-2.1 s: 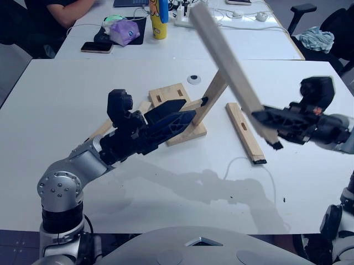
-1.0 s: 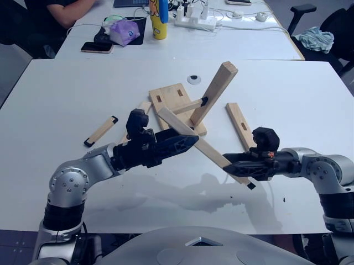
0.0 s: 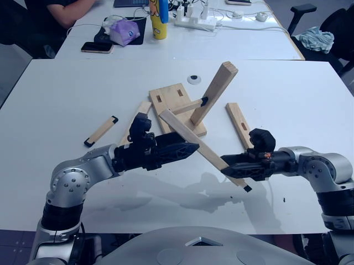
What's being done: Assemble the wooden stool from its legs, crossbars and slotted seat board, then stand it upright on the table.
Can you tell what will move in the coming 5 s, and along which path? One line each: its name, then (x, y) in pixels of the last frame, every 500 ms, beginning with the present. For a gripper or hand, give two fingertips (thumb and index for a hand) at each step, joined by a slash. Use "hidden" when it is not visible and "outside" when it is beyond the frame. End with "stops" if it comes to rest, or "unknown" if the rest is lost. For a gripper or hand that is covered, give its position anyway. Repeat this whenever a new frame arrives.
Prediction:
wooden stool leg: (205, 150) (204, 152) (196, 151) (167, 141) (155, 126) (147, 111) (144, 105) (146, 109) stops
left gripper: (186, 134)/(200, 145) (185, 135)/(199, 144) (178, 133)/(192, 141) (152, 127)/(166, 132) (145, 114)/(158, 121) (143, 100)/(154, 110) (142, 95)/(153, 107) (145, 99)/(157, 112) stops
right gripper: (220, 171)/(220, 157) (220, 172)/(218, 158) (217, 167)/(212, 154) (196, 147)/(202, 136) (189, 140)/(195, 132) (186, 136)/(189, 132) (187, 133)/(188, 131) (194, 130)/(195, 128) (187, 128)/(188, 126) (180, 126)/(182, 124) (174, 124)/(176, 122)

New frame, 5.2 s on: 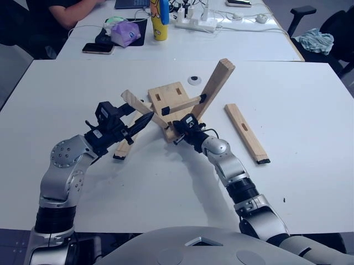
wooden stool leg: (144, 109) (143, 109) (145, 108) (154, 109) (153, 109) (152, 106) (154, 105) (158, 106) (161, 106) (162, 105) (165, 104)
slotted wooden seat board: (176, 112) (179, 112) (180, 112) (180, 112) (180, 112) (180, 112) (181, 112) (182, 113) (184, 114) stops
wooden stool leg: (212, 90) (216, 91) (217, 91) (217, 91) (217, 91) (217, 91) (218, 91) (219, 93) (221, 94) (222, 94) (224, 95)
wooden crossbar with black ends: (184, 105) (187, 105) (188, 105) (188, 105) (188, 105) (188, 105) (188, 105) (190, 105) (192, 106) stops
left gripper: (143, 100)/(154, 112) (142, 100)/(153, 111) (144, 99)/(155, 111) (152, 99)/(163, 112) (151, 99)/(160, 112) (151, 97)/(159, 110) (153, 96)/(161, 109) (157, 98)/(165, 111) (160, 98)/(168, 111) (161, 97)/(168, 110) (165, 95)/(172, 108)
right gripper: (172, 123)/(174, 121) (176, 125)/(177, 122) (180, 126)/(181, 124) (180, 126)/(181, 124) (180, 126)/(181, 124) (180, 126)/(181, 124) (180, 127)/(182, 124) (181, 127)/(183, 125) (183, 129)/(185, 126) stops

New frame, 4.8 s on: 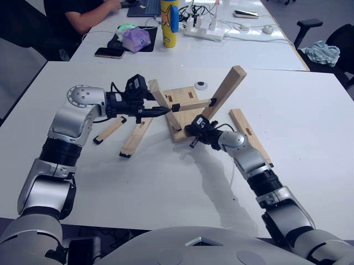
wooden stool leg: (164, 105) (167, 102) (170, 101) (173, 99) (180, 99) (182, 99) (182, 99) (184, 99) (184, 99) (183, 101) (181, 109)
slotted wooden seat board: (185, 114) (186, 114) (188, 113) (190, 112) (197, 111) (199, 111) (199, 111) (200, 111) (201, 111) (201, 113) (201, 120)
wooden stool leg: (223, 95) (225, 95) (227, 95) (229, 94) (236, 94) (238, 94) (238, 94) (240, 93) (240, 94) (241, 96) (242, 107)
wooden crossbar with black ends: (194, 105) (195, 104) (198, 103) (201, 102) (208, 102) (209, 102) (209, 102) (211, 102) (211, 102) (211, 104) (211, 113)
left gripper: (164, 97)/(170, 110) (168, 93)/(174, 106) (170, 92)/(177, 105) (173, 90)/(180, 104) (180, 91)/(186, 105) (182, 91)/(188, 105) (182, 91)/(188, 105) (184, 91)/(190, 104) (184, 91)/(190, 105) (183, 93)/(189, 107) (182, 102)/(187, 116)
right gripper: (184, 129)/(186, 126) (185, 128)/(187, 126) (187, 128)/(188, 126) (188, 128)/(189, 125) (179, 142)/(181, 140) (202, 92)/(205, 90) (197, 86)/(200, 85) (211, 55)/(213, 54) (198, 92)/(200, 91) (213, 106)/(216, 105) (202, 125)/(204, 124)

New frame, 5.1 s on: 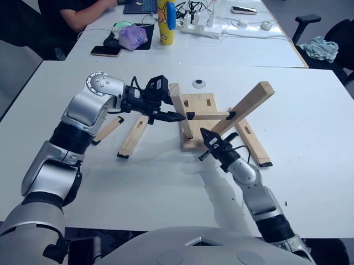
wooden stool leg: (181, 110) (182, 113) (187, 111) (188, 111) (192, 112) (192, 112) (189, 112) (186, 112) (186, 112) (183, 110) (163, 104)
slotted wooden seat board: (201, 122) (201, 124) (205, 123) (206, 122) (209, 123) (208, 123) (206, 123) (203, 122) (203, 121) (201, 120) (191, 119)
wooden stool leg: (243, 109) (243, 110) (248, 110) (249, 110) (254, 111) (253, 111) (251, 110) (247, 108) (246, 107) (244, 105) (226, 108)
wooden crossbar with black ends: (211, 115) (211, 117) (216, 116) (217, 116) (221, 117) (221, 117) (219, 117) (215, 116) (215, 115) (212, 113) (194, 112)
left gripper: (181, 103)/(186, 118) (183, 105)/(188, 120) (188, 103)/(192, 117) (189, 103)/(194, 118) (193, 105)/(197, 120) (192, 105)/(197, 120) (184, 115)/(190, 130) (167, 139)/(175, 154) (160, 146)/(173, 159) (162, 136)/(178, 148) (153, 113)/(173, 123)
right gripper: (200, 129)/(202, 128) (194, 137)/(196, 136) (195, 134)/(197, 132) (198, 133)/(200, 131) (208, 135)/(211, 134) (213, 137)/(216, 136) (209, 136)/(211, 135) (202, 135)/(205, 133) (212, 145)/(214, 143) (230, 141)/(232, 140) (216, 139)/(218, 137)
person's hand: (114, 1)/(118, 2) (115, 3)/(119, 4) (118, 3)/(122, 4) (118, 3)/(122, 4) (120, 3)/(123, 4) (118, 3)/(122, 4) (115, 3)/(118, 5) (109, 4)/(113, 6) (107, 3)/(111, 5) stops

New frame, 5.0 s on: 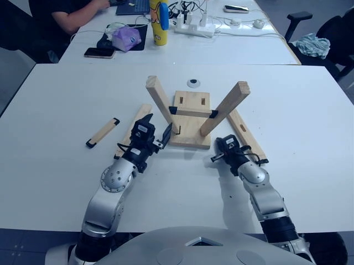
wooden stool leg: (163, 104) (162, 104) (162, 103) (162, 103) (167, 105) (167, 105) (166, 106) (169, 107) (172, 108) stops
wooden stool leg: (226, 108) (227, 107) (228, 107) (228, 107) (232, 106) (232, 106) (231, 106) (233, 106) (236, 105) stops
wooden crossbar with black ends: (194, 112) (194, 112) (194, 112) (194, 112) (199, 112) (198, 112) (197, 112) (200, 112) (203, 113) stops
left gripper: (153, 113)/(173, 123) (140, 99)/(151, 103) (126, 84)/(129, 83) (117, 77)/(120, 76) (136, 103)/(139, 101) (104, 88)/(107, 87) (136, 119)/(140, 119) (146, 123)/(149, 123) (155, 127)/(158, 128) (160, 127)/(164, 129) (164, 121)/(173, 129)
right gripper: (216, 139)/(218, 137) (236, 114)/(239, 113) (257, 89)/(260, 88) (264, 84)/(267, 84) (249, 96)/(252, 94) (268, 86)/(271, 86) (244, 101)/(248, 100) (233, 120)/(236, 118) (222, 138)/(224, 137) (209, 140)/(211, 139) (205, 138)/(208, 136)

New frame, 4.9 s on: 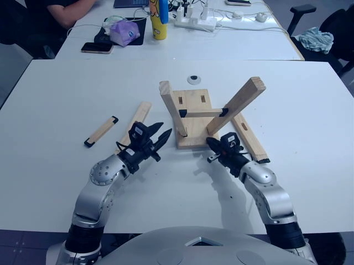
wooden stool leg: (173, 108) (174, 108) (173, 108) (177, 106) (180, 101) (181, 100) stops
slotted wooden seat board: (195, 119) (195, 119) (195, 119) (198, 117) (199, 113) (199, 111) (199, 111) (199, 112) (197, 109) stops
wooden stool leg: (236, 105) (236, 105) (236, 105) (241, 102) (239, 92) (239, 91) (238, 91) (238, 92) (238, 89) stops
wooden crossbar with black ends: (204, 113) (204, 113) (204, 113) (207, 110) (208, 103) (209, 101) (209, 101) (209, 103) (210, 99) stops
left gripper: (164, 123)/(172, 129) (167, 116)/(179, 128) (169, 110)/(178, 126) (171, 105)/(179, 121) (177, 103)/(183, 119) (173, 97)/(184, 118) (175, 94)/(187, 114) (179, 96)/(188, 109) stops
right gripper: (206, 139)/(208, 137) (204, 136)/(206, 134) (196, 136)/(197, 134) (196, 131)/(197, 129) (197, 127)/(199, 125) (198, 126)/(200, 123) (199, 126)/(200, 123) (199, 126)/(200, 124) (199, 123)/(201, 121) (198, 79)/(200, 78) (199, 58)/(202, 56)

